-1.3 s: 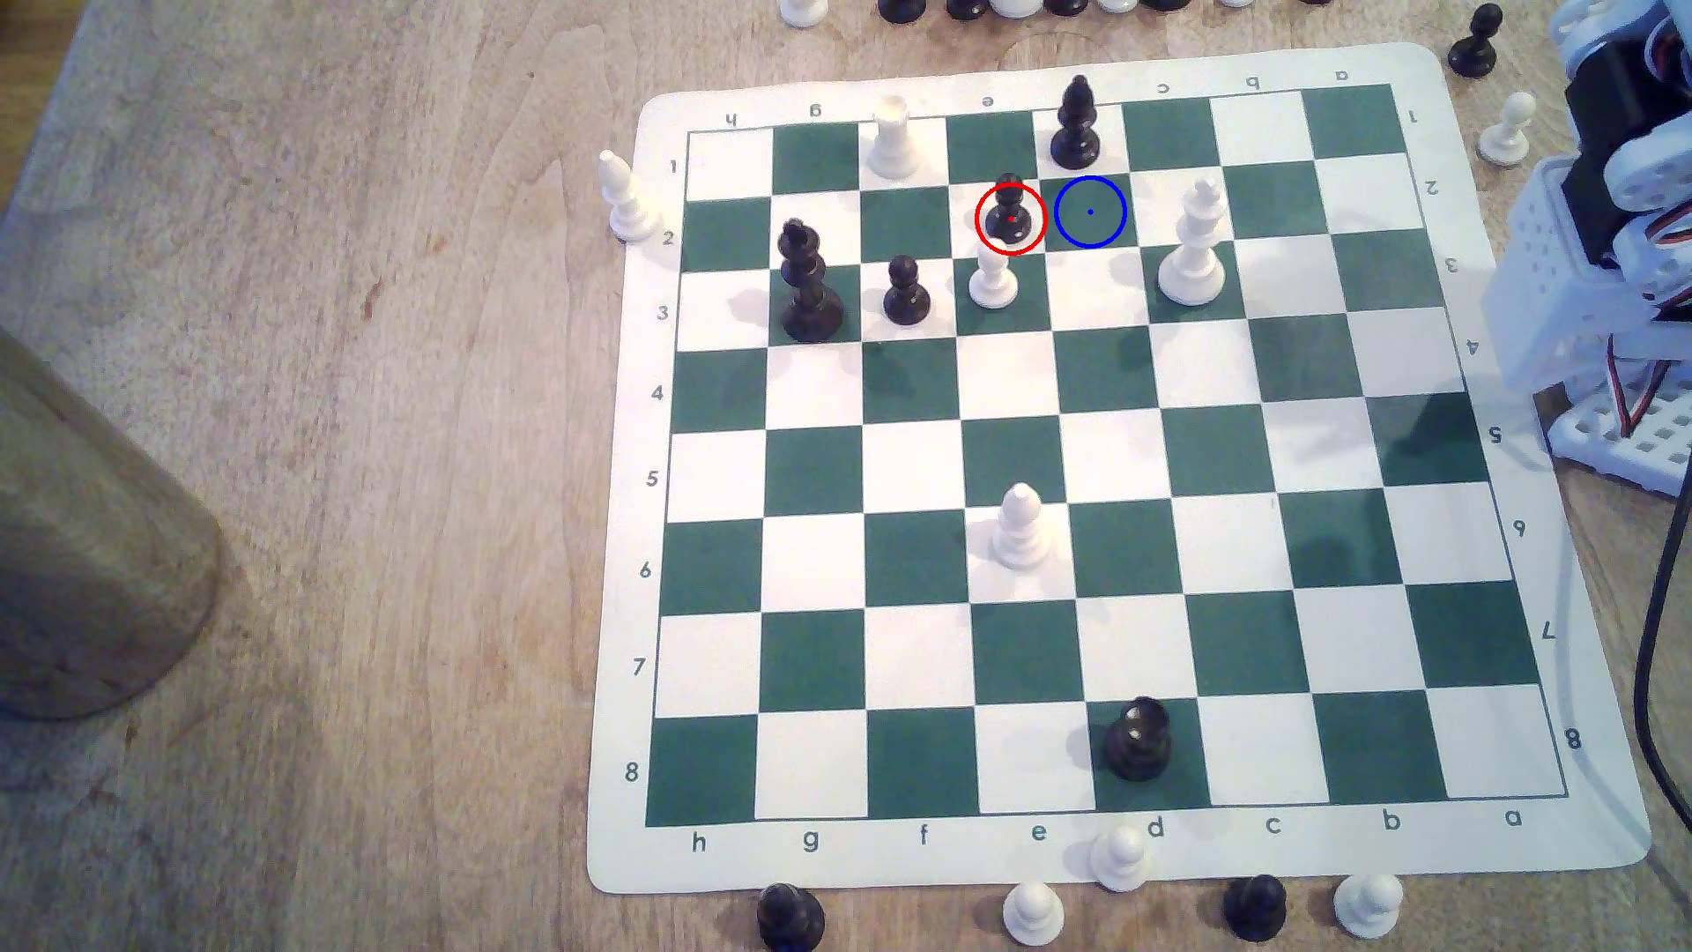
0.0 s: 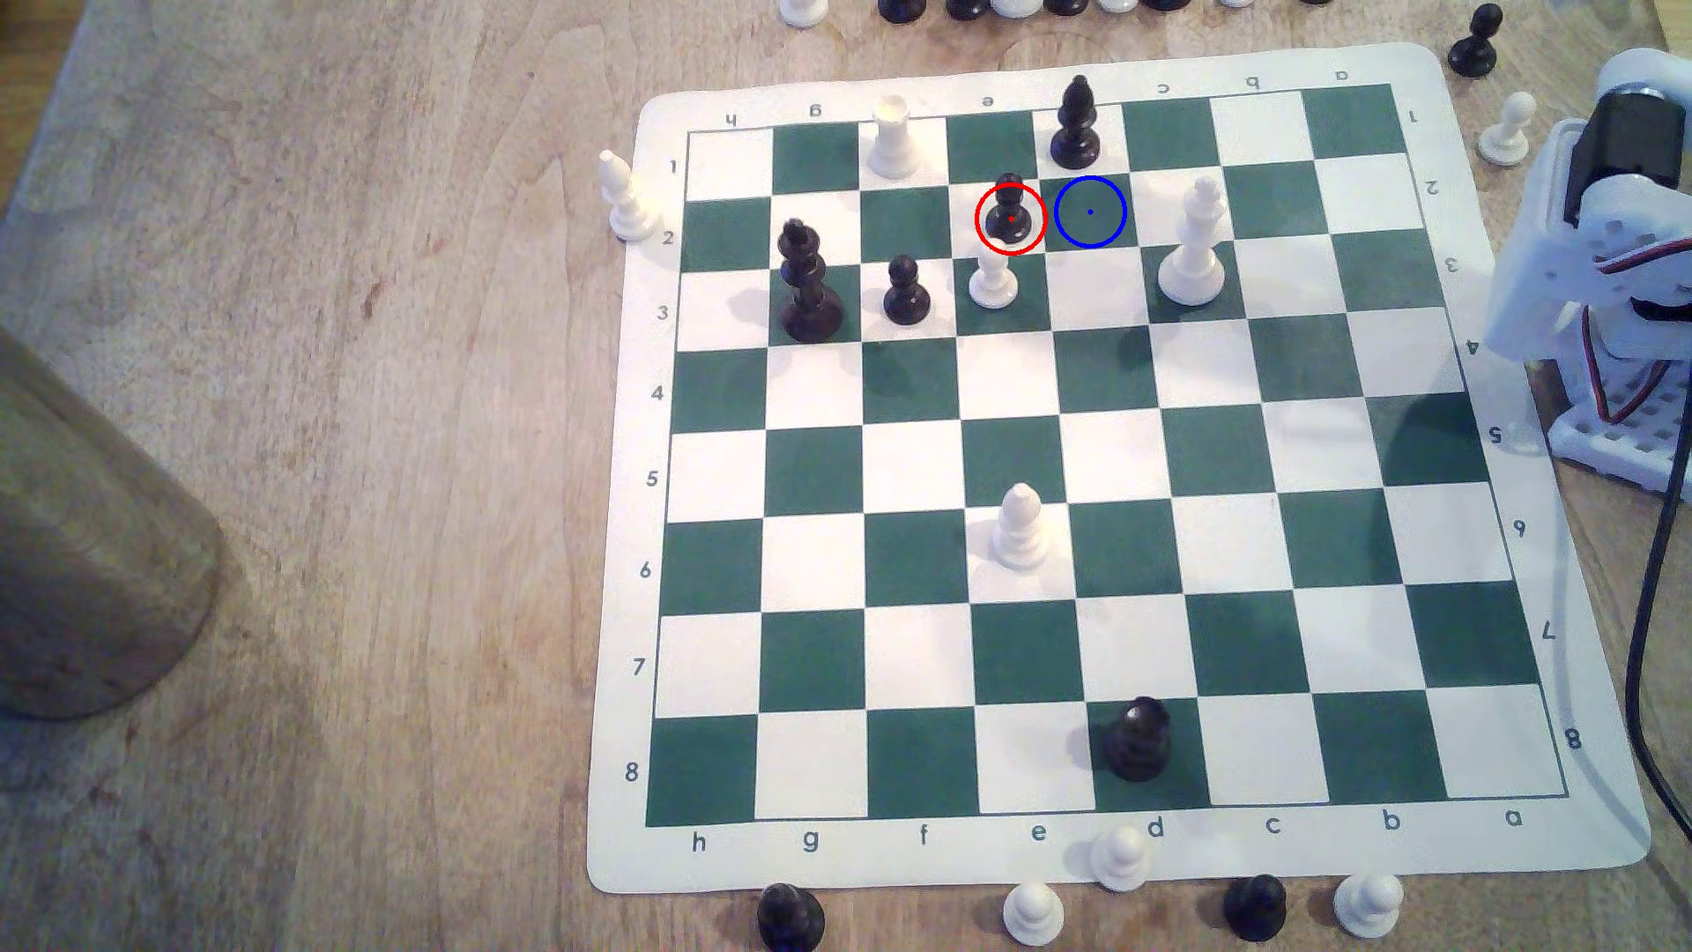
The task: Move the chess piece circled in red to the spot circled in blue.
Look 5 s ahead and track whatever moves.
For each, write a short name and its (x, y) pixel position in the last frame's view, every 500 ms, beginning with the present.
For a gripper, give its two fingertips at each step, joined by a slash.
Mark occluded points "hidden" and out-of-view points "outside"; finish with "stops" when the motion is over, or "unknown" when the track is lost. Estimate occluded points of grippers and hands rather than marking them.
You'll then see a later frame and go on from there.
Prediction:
black chess piece: (1007, 209) (1007, 209) (1007, 209) (1007, 209) (1007, 209) (1007, 209) (1009, 209) (1015, 207) (1018, 186) (1025, 114) (1094, 152)
gripper: outside (1218, 123)/(1220, 113) (1157, 171)/(1172, 146) (1105, 201)/(1120, 178) (1049, 218)/(1064, 194) (1014, 218)/(1033, 190) (995, 217)/(1015, 190) (987, 225)/(1003, 204) (989, 224)/(994, 217) (951, 103)/(956, 97) (1038, 161)/(1042, 155)

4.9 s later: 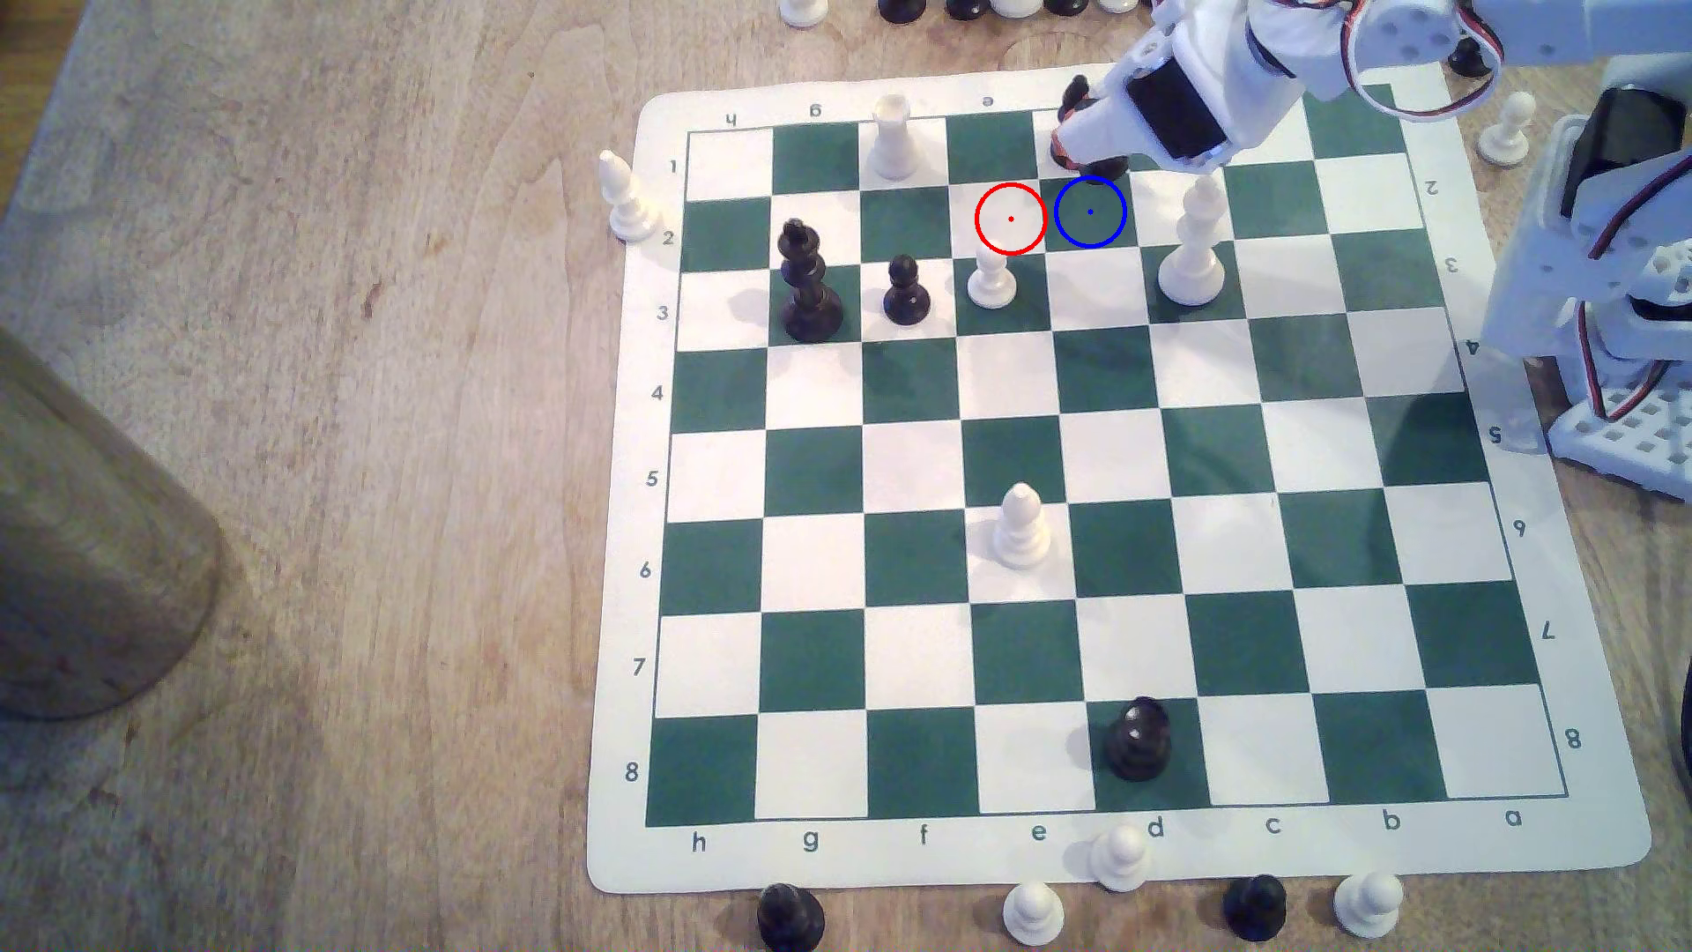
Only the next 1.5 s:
black chess piece: (1097, 145) (1084, 177) (1086, 194) (1087, 204)
gripper: (1041, 160)/(1046, 153) (1030, 178)/(1034, 172) (1030, 181)/(1035, 174) (1025, 201)/(1030, 194)

